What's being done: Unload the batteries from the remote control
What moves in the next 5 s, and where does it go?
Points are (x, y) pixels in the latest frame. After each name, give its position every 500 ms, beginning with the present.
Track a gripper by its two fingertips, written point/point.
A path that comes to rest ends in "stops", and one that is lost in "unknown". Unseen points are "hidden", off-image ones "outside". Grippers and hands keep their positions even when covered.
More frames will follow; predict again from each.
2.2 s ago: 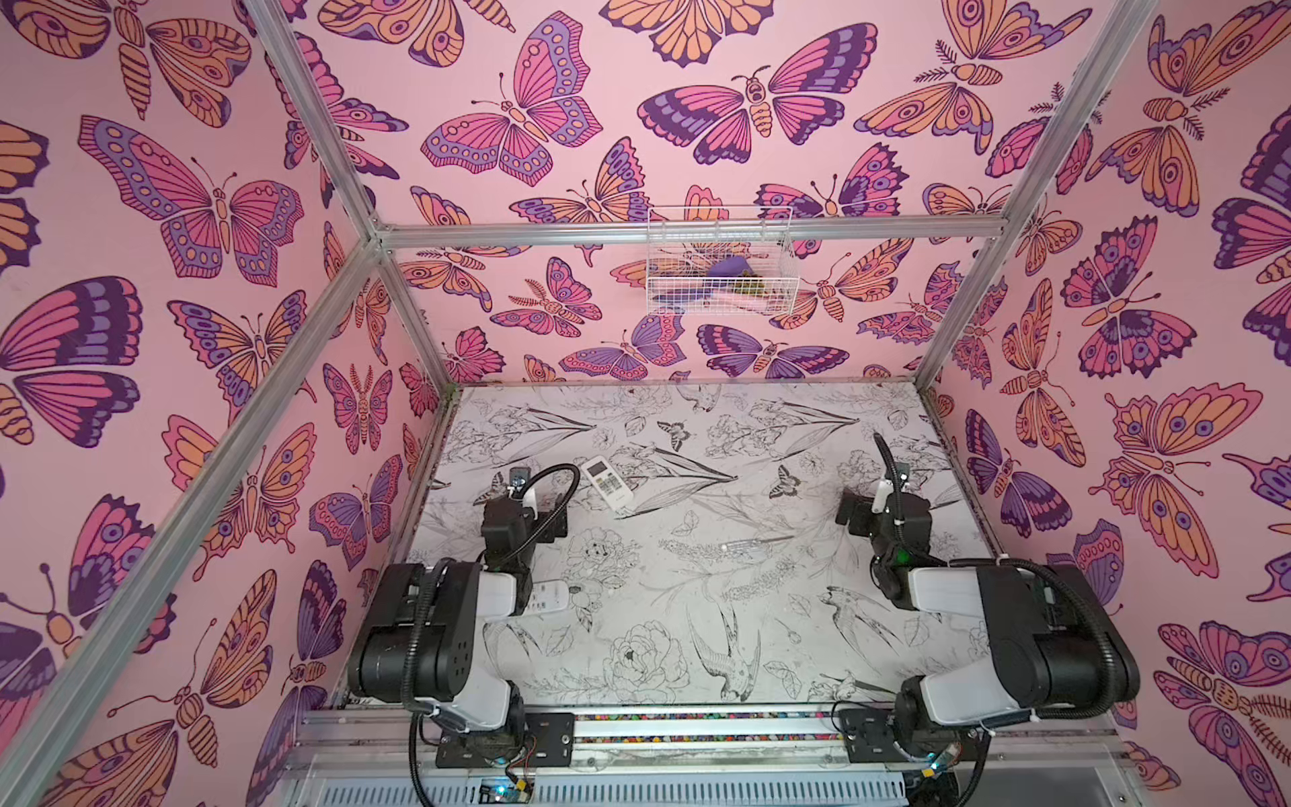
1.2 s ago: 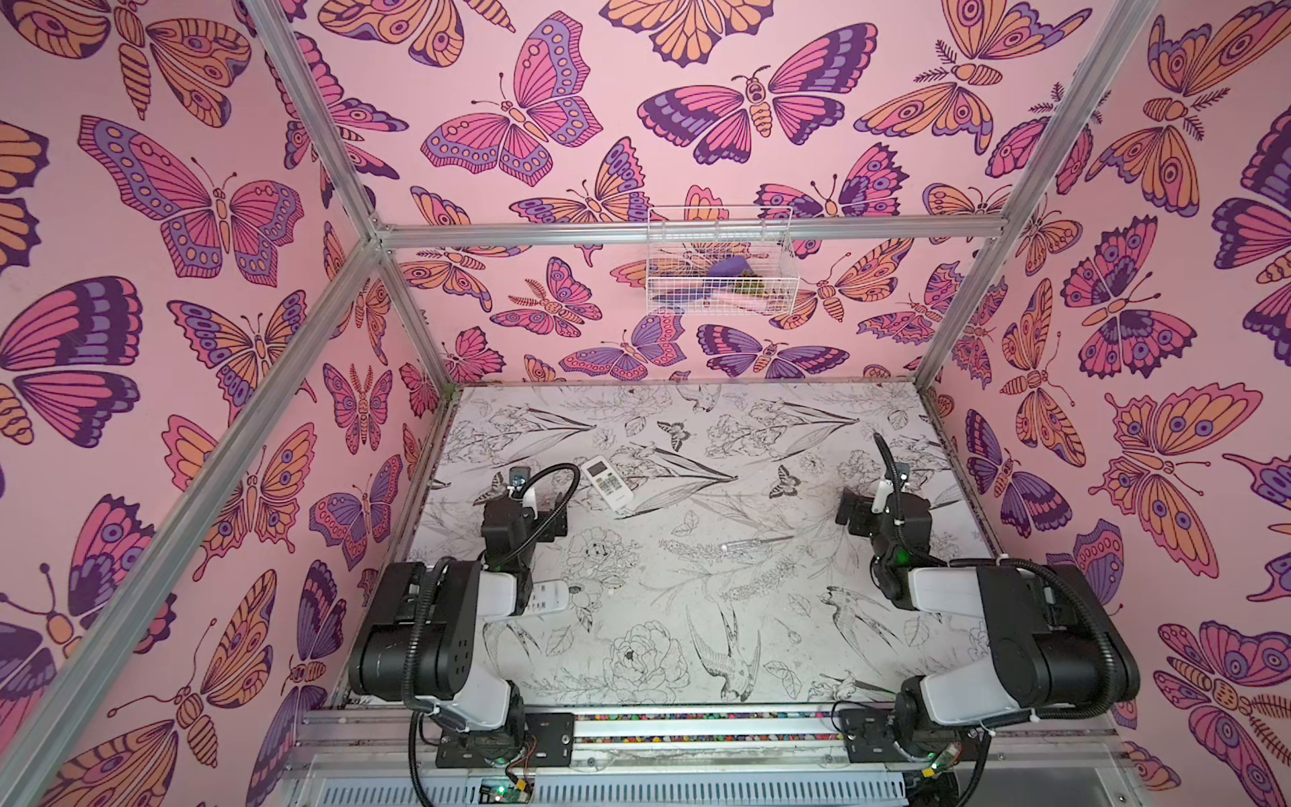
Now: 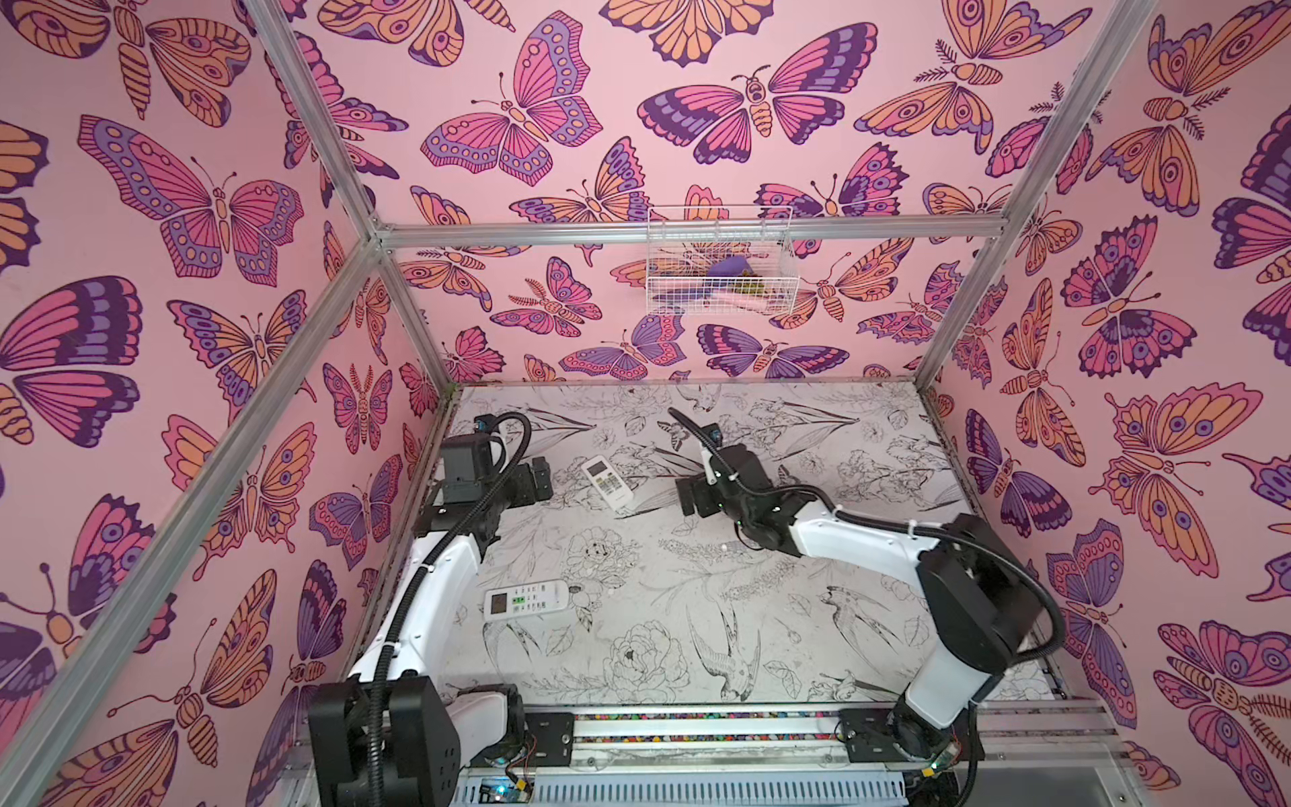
white remote control: (607, 484) (607, 484) (607, 484) (608, 484) (611, 485) (621, 496) (636, 519) (632, 521) (639, 518) (656, 500) (666, 490)
left gripper: (551, 490)/(541, 472) (556, 492)/(546, 474) (562, 495)/(552, 475) (567, 496)/(557, 476) (569, 497)/(559, 477) (569, 499)/(559, 479) (569, 502)/(561, 480) (569, 502)/(563, 479) (570, 500)/(576, 471) (583, 500)/(599, 454) (613, 514)/(622, 445)
right gripper: (682, 506)/(704, 510) (655, 513)/(678, 509) (628, 519)/(652, 508) (608, 522)/(631, 506) (615, 513)/(629, 503) (626, 522)/(640, 512) (644, 545)/(658, 535) (639, 547)/(653, 537) (647, 542)/(661, 531) (664, 520)/(677, 508) (682, 510)/(688, 500)

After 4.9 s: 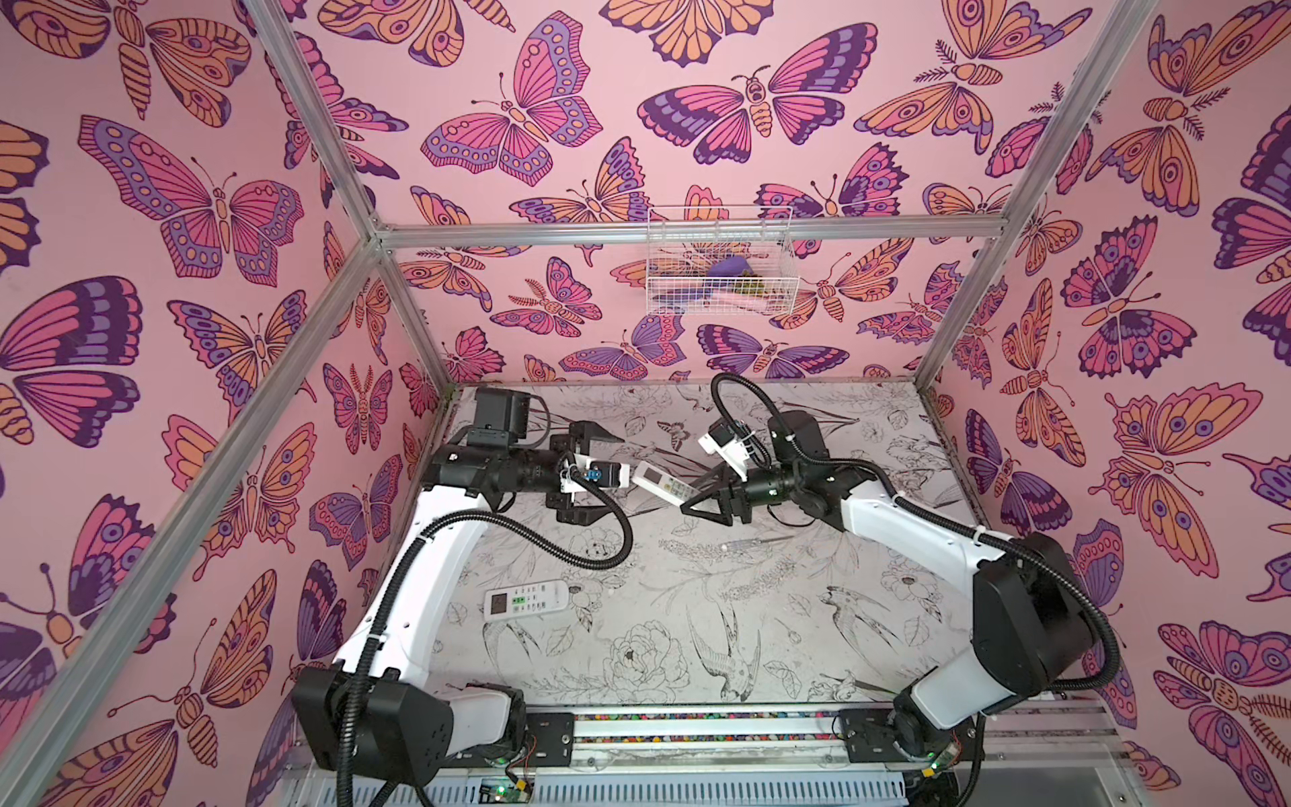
white remote control: (666, 488) (665, 495) (661, 501) (658, 502) (645, 503) (632, 504) (632, 516) (641, 535) (652, 533) stops
white battery cover: hidden hidden hidden hidden hidden (648, 494) (653, 506) (661, 525) (672, 521) stops
left gripper: (607, 512)/(615, 440) (632, 517)/(643, 466) (643, 512)/(650, 486) (643, 510)/(650, 494) (630, 513)/(634, 498) (617, 515)/(619, 503) (620, 527)/(620, 515) (634, 544)/(631, 533) (645, 541)/(641, 531) stops
right gripper: (682, 508)/(688, 498) (681, 517)/(687, 505) (676, 521)/(684, 508) (676, 521)/(684, 506) (690, 511)/(704, 490) (704, 502)/(724, 474) (711, 502)/(734, 476) (712, 508)/(736, 489) (686, 529)/(704, 512) (675, 522)/(691, 511) (674, 521)/(688, 512)

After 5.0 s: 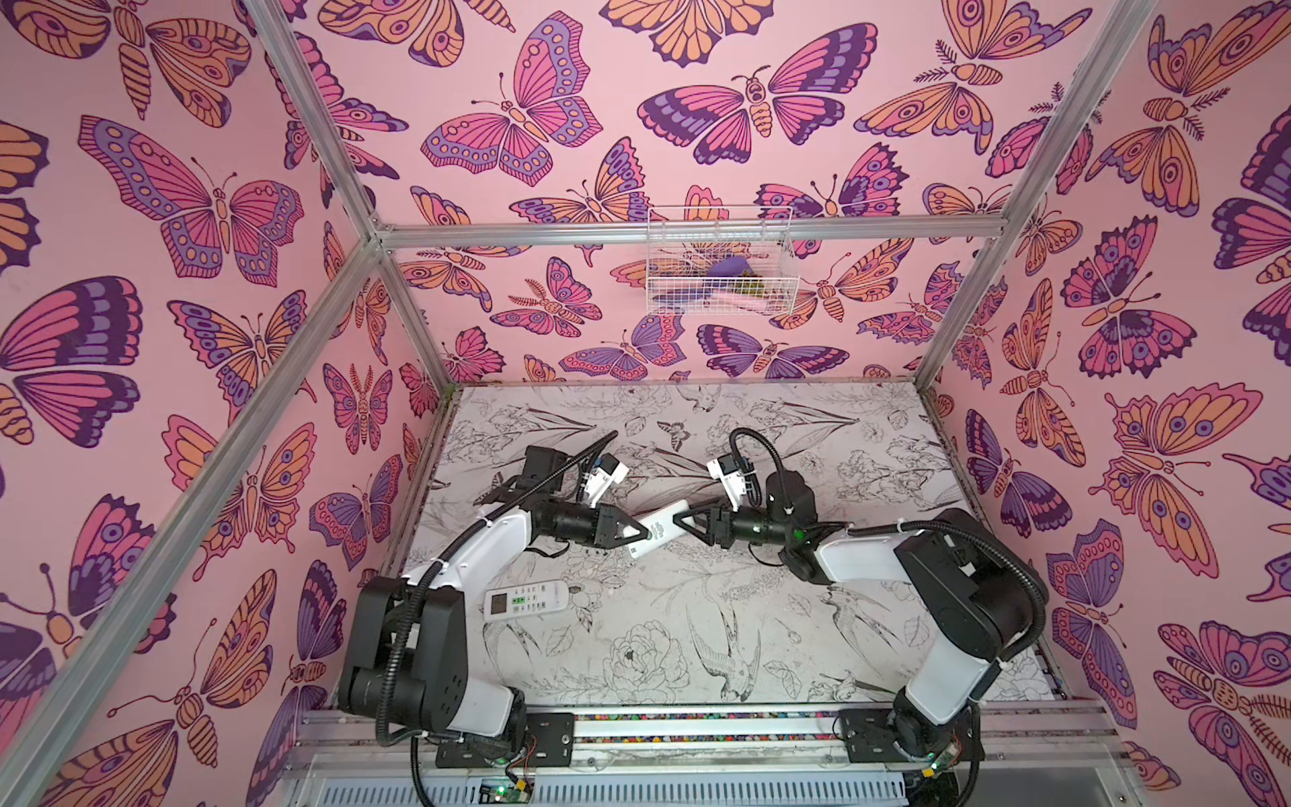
white remote control: (658, 529) (659, 529) (657, 531) (653, 531) (653, 534) (662, 548) (672, 561) stops
white battery cover: (678, 518) (679, 518) (680, 520) (685, 521) (716, 505) hidden hidden hidden hidden hidden hidden
left gripper: (650, 537)/(645, 529) (650, 538)/(645, 529) (648, 539)/(644, 531) (646, 539)/(642, 531) (649, 542)/(645, 533) (658, 555)/(655, 543) (667, 567)/(664, 553) (669, 566)/(665, 552) (671, 565)/(667, 551) (668, 567)/(666, 552) (658, 568)/(662, 553)
right gripper: (674, 521)/(688, 512) (677, 521)/(685, 514) (679, 522)/(684, 516) (681, 521)/(686, 515) (708, 505)/(714, 498) (766, 506)/(772, 499) (812, 519)/(819, 513) (794, 522)/(804, 516) (763, 525)/(776, 517) (723, 543)/(734, 533) (701, 566)/(709, 553)

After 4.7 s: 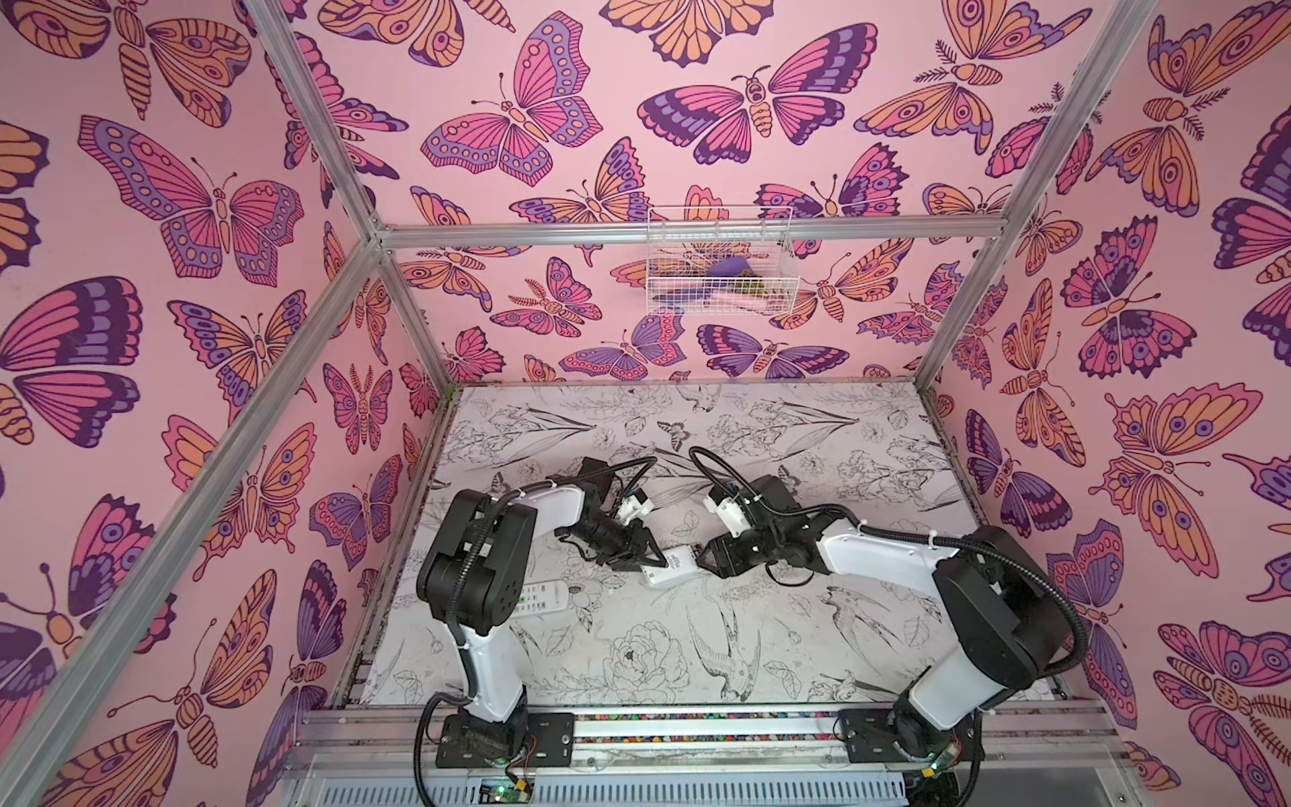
left gripper: (664, 569)/(664, 553) (652, 567)/(661, 553) (641, 565)/(657, 553) (632, 543)/(648, 535) (615, 526)/(629, 516) (610, 523)/(624, 511) (609, 523)/(623, 510) (609, 523)/(623, 510) (609, 523)/(623, 510) (613, 520)/(627, 508) (618, 498)/(630, 486)
right gripper: (698, 563)/(706, 551) (704, 568)/(712, 555) (712, 572)/(720, 558) (734, 545)/(742, 530) (730, 543)/(740, 529) (730, 546)/(740, 530) (737, 551)/(745, 533) (740, 553)/(746, 536) (742, 553)/(746, 542) (746, 554)/(750, 546) (747, 540)/(751, 535)

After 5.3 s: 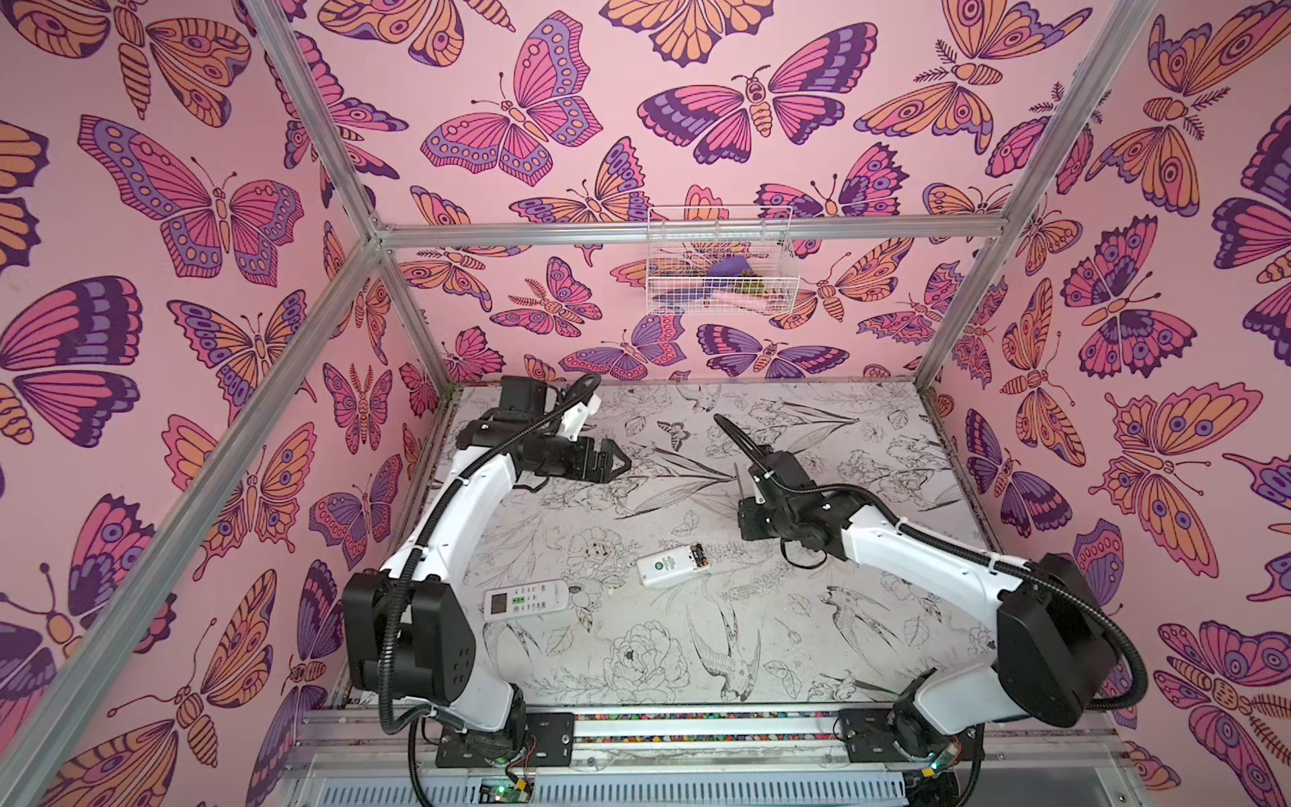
thin clear-handled screwdriver: (742, 498) (735, 504) (716, 514) (700, 517) (697, 499) (689, 494) (686, 499) (680, 495) (666, 480) (660, 470) (664, 466)
left gripper: (621, 474)/(631, 462) (635, 489)/(647, 477) (642, 506)/(655, 494) (651, 514)/(664, 502) (660, 502)/(670, 491) (666, 497)/(674, 487) (672, 503)/(678, 494) (668, 499)/(670, 493) (650, 486)/(652, 480) (644, 474)/(646, 468) (650, 469)/(652, 463)
right gripper: (744, 523)/(750, 518) (739, 521)/(745, 517) (725, 531)/(732, 525) (711, 530)/(716, 524) (714, 508)/(718, 502) (709, 500)/(713, 494) (707, 507)/(714, 496) (718, 507)/(731, 486) (741, 493)/(763, 469) (727, 464)/(750, 466) (708, 454)/(727, 457)

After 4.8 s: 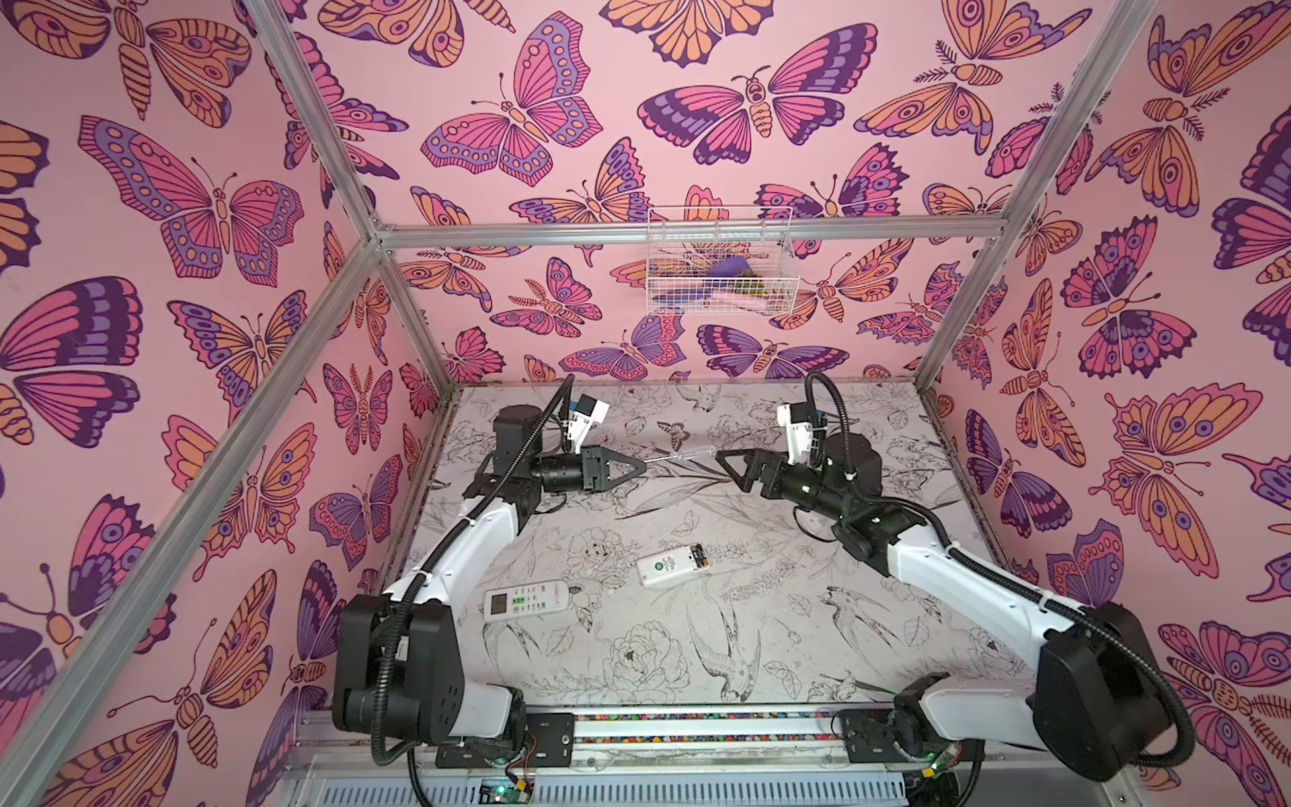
thin clear-handled screwdriver: (660, 466) (670, 466) (671, 466) (673, 467) (674, 468) (674, 469) (674, 470) (687, 475) (716, 512) (732, 558) (730, 563)
left gripper: (645, 470)/(648, 464) (656, 468)/(658, 462) (657, 468)/(659, 462) (659, 469)/(661, 463) (659, 471)/(662, 465) (655, 478)/(660, 467) (654, 482)/(660, 470) (649, 485)/(655, 473) (646, 520)/(655, 508) (643, 560)/(661, 545) (650, 581)/(668, 563)
right gripper: (716, 456)/(738, 458) (696, 450)/(710, 456) (683, 456)/(693, 464) (680, 459)/(686, 466) (680, 461)/(684, 466) (680, 462)/(684, 466) (680, 462)/(684, 466) (698, 468)/(702, 472) (725, 502)/(729, 506) (738, 552)/(742, 556) (736, 555)/(740, 559)

